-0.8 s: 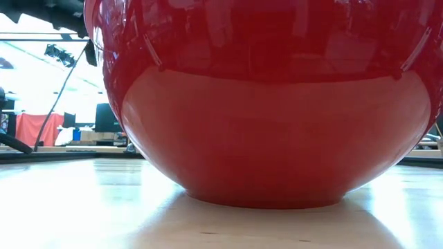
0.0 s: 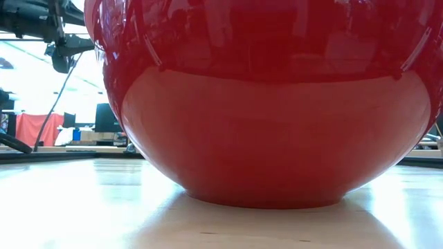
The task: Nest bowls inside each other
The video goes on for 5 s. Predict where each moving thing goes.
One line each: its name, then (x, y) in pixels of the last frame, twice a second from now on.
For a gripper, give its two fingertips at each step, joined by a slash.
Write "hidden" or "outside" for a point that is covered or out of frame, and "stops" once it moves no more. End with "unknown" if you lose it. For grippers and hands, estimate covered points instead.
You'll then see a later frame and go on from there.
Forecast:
black robot gripper: (108, 27)/(111, 46) (109, 24)/(112, 43) (127, 42)/(127, 66) (125, 73)/(123, 86) (126, 88)/(122, 92) (127, 96)/(121, 95) stops

